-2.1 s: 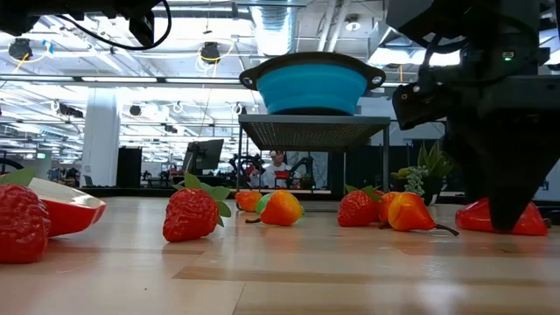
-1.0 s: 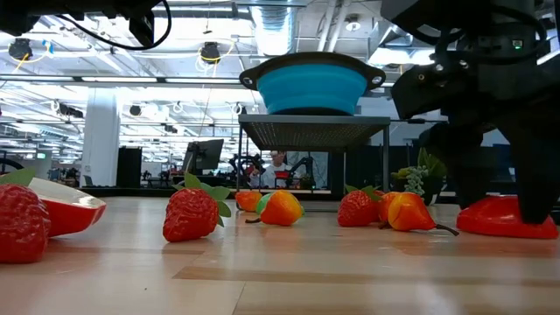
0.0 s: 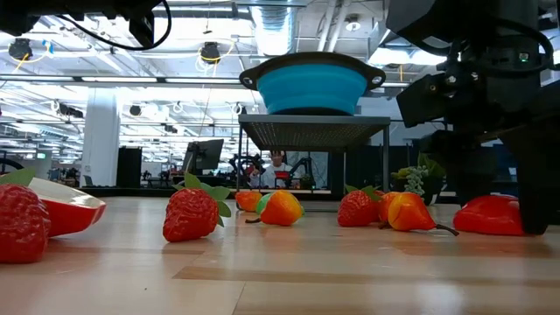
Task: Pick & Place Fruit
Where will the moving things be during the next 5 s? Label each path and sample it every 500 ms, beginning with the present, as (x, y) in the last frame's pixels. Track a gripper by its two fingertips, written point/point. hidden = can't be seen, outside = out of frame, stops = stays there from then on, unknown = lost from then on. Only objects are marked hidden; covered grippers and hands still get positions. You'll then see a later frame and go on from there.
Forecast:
red apple half: (497, 215) (493, 215) (479, 179) (413, 60) (346, 9) hidden hidden hidden hidden hidden hidden
robot's right gripper: (538, 238)/(479, 229) (531, 237)/(482, 230) (509, 188)/(466, 195) (428, 51)/(406, 87) outside/(339, 26) (317, 33)/(326, 47) (322, 53)/(334, 65) (328, 38)/(336, 54) (413, 22)/(409, 44) (484, 90)/(487, 98) (515, 111)/(517, 116)

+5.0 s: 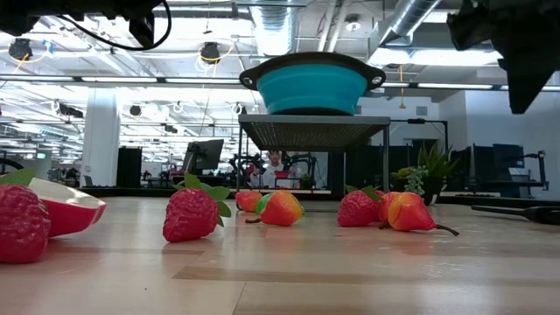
long black utensil: (530, 214) (530, 214) (530, 214) (530, 214) (527, 214) (522, 214) (514, 192) (504, 157) (494, 122) (464, 86) (421, 64)
robot's left gripper: outside outside outside outside outside outside outside outside outside outside (192, 5)/(192, 4)
robot's right gripper: (515, 111)/(517, 116) (543, 113)/(544, 117) outside outside outside outside outside outside outside (540, 57)/(540, 72) (440, 19)/(438, 32)

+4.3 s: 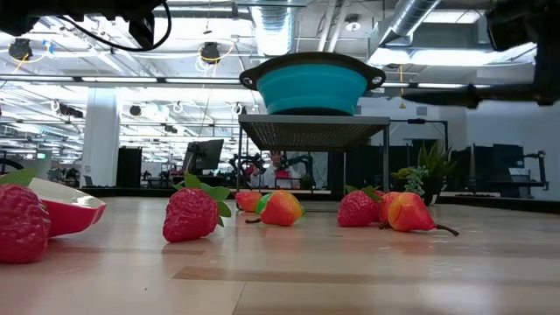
long black utensil: (481, 95) (438, 73) (395, 50) (369, 37) hidden hidden hidden hidden hidden hidden hidden
robot's left gripper: outside outside (199, 24)/(199, 24) (198, 49)/(198, 49) (196, 53)/(196, 53) stops
robot's right gripper: (542, 92)/(546, 103) (488, 12)/(484, 29) (397, 25)/(397, 35) (357, 62)/(360, 65) (329, 87)/(331, 88) (334, 119)/(334, 120) (333, 121)/(332, 123) (336, 130)/(335, 131) (336, 127)/(333, 132) (333, 119)/(331, 122) (348, 107)/(348, 109)

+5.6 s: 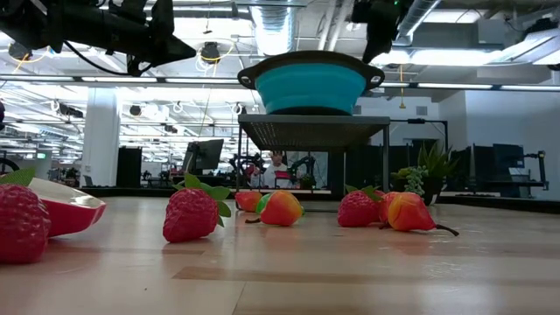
robot's right gripper: (362, 66)/(362, 66) (370, 54)/(370, 54) (373, 75)/(373, 75) (402, 70)/(402, 70) (417, 62)/(417, 62) (416, 62)/(416, 62) (415, 65)/(415, 65) (415, 65)/(415, 65) (463, 49)/(463, 49) outside outside

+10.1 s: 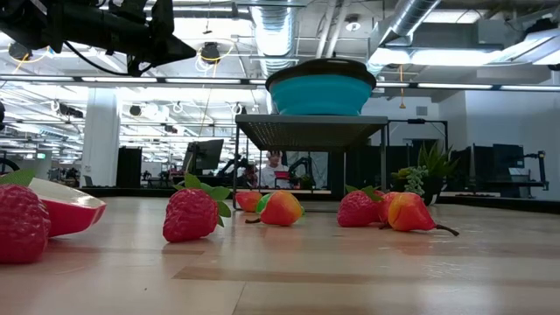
small red fruit: hidden hidden hidden hidden hidden hidden hidden (449, 70) (385, 37) (344, 34) hidden
robot's right gripper: outside outside outside outside outside outside outside (458, 88)/(469, 97) (368, 35)/(375, 44) (331, 37)/(338, 44) (313, 73)/(319, 77)

